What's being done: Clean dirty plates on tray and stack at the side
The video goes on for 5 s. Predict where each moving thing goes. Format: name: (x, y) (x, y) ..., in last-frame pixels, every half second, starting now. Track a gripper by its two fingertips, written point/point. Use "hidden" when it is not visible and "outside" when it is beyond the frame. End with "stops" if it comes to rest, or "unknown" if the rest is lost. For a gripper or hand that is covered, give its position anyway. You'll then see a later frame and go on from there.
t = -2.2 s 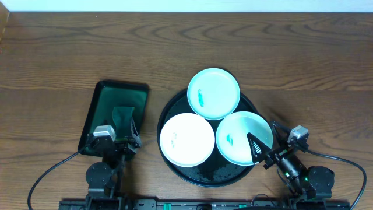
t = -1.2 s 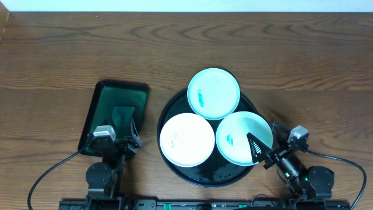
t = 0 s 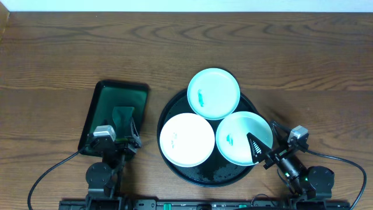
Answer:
green and yellow sponge: (124, 124) (124, 124) (124, 124) (124, 124) (124, 124) (124, 124) (124, 124) (124, 124) (124, 124) (122, 122) (116, 115)
left gripper: (105, 120)/(132, 118) (105, 120)/(132, 118) (105, 120)/(132, 118) (115, 111)/(143, 119) (106, 105)/(133, 105) (105, 111)/(129, 110) (106, 116)/(127, 114) (109, 118)/(131, 115) (113, 123)/(133, 120) (113, 122)/(131, 120) (109, 115)/(123, 114)
right gripper: (248, 134)/(273, 122) (248, 134)/(273, 122) (251, 134)/(268, 120) (285, 127)/(312, 106) (274, 80)/(311, 72) (233, 101)/(247, 86) (198, 119)/(194, 98) (189, 123)/(183, 103) (187, 121)/(181, 99) (188, 119)/(182, 100) (189, 119)/(188, 104)

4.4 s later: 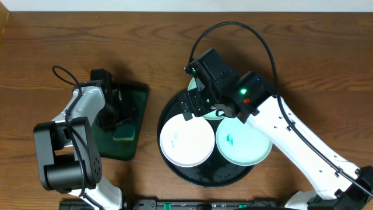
white plate: (187, 140) (187, 140) (187, 140) (186, 140) (185, 140) (184, 139) (192, 133) (191, 131) stops
mint green plate: (213, 94) (213, 94) (213, 94) (213, 94) (213, 94) (214, 93) (224, 90) stops
green and yellow sponge: (124, 124) (117, 116) (114, 113) (114, 111) (115, 110) (118, 109) (121, 109) (149, 114) (176, 124) (186, 128) (186, 128)
left gripper: (114, 123)/(132, 121) (110, 116)/(124, 115) (108, 113)/(121, 111) (107, 111)/(121, 110) (109, 111)/(122, 109) (112, 109)/(126, 107) (114, 109)/(128, 108) (142, 113)/(155, 116) (170, 123)/(183, 127) (180, 128)/(193, 132) (180, 128)/(193, 131)
right gripper: (188, 120)/(181, 99) (188, 119)/(187, 102) (193, 126)/(197, 114) (197, 131)/(204, 122) (199, 130)/(204, 124) (200, 129)/(205, 124) (206, 125)/(210, 121) (205, 122)/(210, 118) stops

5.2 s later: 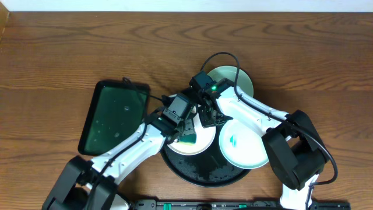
green and yellow sponge: (186, 127) (183, 127) (184, 128) (185, 129) (187, 129) (188, 129) (187, 127) (184, 126) (178, 124) (177, 125) (184, 128)
left gripper: (180, 127)/(193, 131) (177, 125)/(190, 128) (178, 128)/(192, 132) (179, 129)/(192, 132) (181, 129)/(194, 133) (183, 130)/(195, 134) (181, 129)/(195, 133) (178, 128)/(192, 131) (172, 125)/(185, 129) (171, 126)/(184, 130) (178, 130)/(192, 134)

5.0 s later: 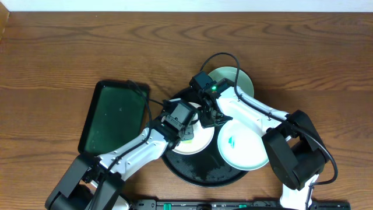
white plate: (189, 128) (191, 126) (202, 109) (208, 82) (207, 88) (233, 86) (281, 76) (293, 82) stops
mint green plate: (227, 92) (226, 92) (226, 92) (226, 92) (226, 92) (226, 92) (226, 92) (226, 92) (224, 92) (219, 92) (208, 100)
green and yellow sponge: (184, 128) (159, 119) (128, 114) (111, 120) (111, 120) (111, 121) (111, 121) (112, 121) (114, 120) (115, 120) (121, 118)
left gripper: (178, 130)/(192, 134) (153, 119)/(166, 123) (121, 114)/(135, 117) (104, 120)/(118, 121) (104, 120)/(118, 122) (104, 121)/(118, 122) (105, 121)/(119, 122) (106, 121)/(120, 122) (108, 120)/(122, 122) (108, 120)/(122, 122) (115, 118)/(129, 120)
right gripper: (204, 122)/(209, 118) (204, 120)/(209, 116) (208, 105)/(214, 102) (213, 73)/(219, 72) (214, 77)/(220, 77) (251, 83)/(255, 83) (311, 76)/(313, 80) (304, 76)/(307, 82) (267, 72)/(270, 78) (248, 80)/(251, 84) (229, 89)/(232, 93)

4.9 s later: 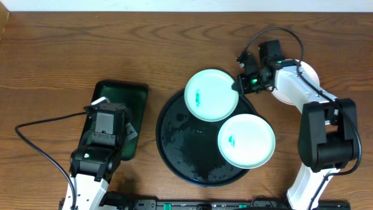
mint green plate: (212, 95) (194, 118) (192, 122) (191, 122) (190, 122) (189, 122) (189, 122) (189, 121) (190, 119) (196, 109) (201, 98)
green and yellow sponge: (116, 120) (143, 114) (174, 111) (186, 115) (178, 118) (185, 124) (182, 125) (178, 120) (182, 122) (156, 119) (130, 116)
left gripper: (110, 120)/(124, 121) (137, 113)/(150, 116) (167, 111)/(180, 115) (180, 115)/(193, 119) (172, 118)/(185, 122) (180, 125)/(193, 129) (177, 126)/(189, 130) (172, 120)/(185, 124) (177, 124)/(190, 128) (151, 120)/(164, 123) (124, 116)/(138, 119)
right gripper: (233, 86)/(235, 89) (213, 104)/(217, 108) (207, 109)/(212, 110) (206, 109)/(211, 110) (205, 110)/(210, 111) (205, 110)/(210, 111) (205, 110)/(210, 111) (205, 110)/(210, 110) (205, 108)/(210, 109) (206, 101)/(212, 101) (207, 94)/(213, 93)

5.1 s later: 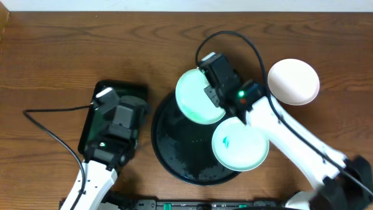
mint green plate: (202, 96) (202, 90) (203, 91) (222, 89) (262, 77) (297, 78) (293, 81) stops
mint green plate: (240, 143) (240, 143) (240, 143) (240, 143) (240, 143) (240, 143) (240, 143) (240, 143) (240, 143) (233, 136) (214, 121)
green and yellow sponge: (125, 116) (113, 120) (107, 123) (109, 123) (109, 124) (110, 124) (110, 124) (110, 124) (110, 124) (111, 123) (116, 121)
left gripper: (119, 115)/(133, 118) (107, 120)/(120, 121) (101, 123)/(114, 123) (102, 124)/(116, 124) (103, 124)/(117, 124) (103, 124)/(117, 124) (103, 124)/(117, 124) (103, 124)/(117, 124) (103, 124)/(117, 124) (105, 124)/(118, 124) (110, 123)/(124, 121)
right gripper: (207, 93)/(213, 91) (204, 79)/(209, 79) (205, 79)/(210, 79) (236, 85)/(240, 85) (289, 78)/(291, 81) (322, 85)/(324, 88) (320, 86)/(325, 92) (277, 135)/(283, 141) (259, 146)/(262, 151) (253, 141)/(256, 145) (238, 127)/(240, 131)

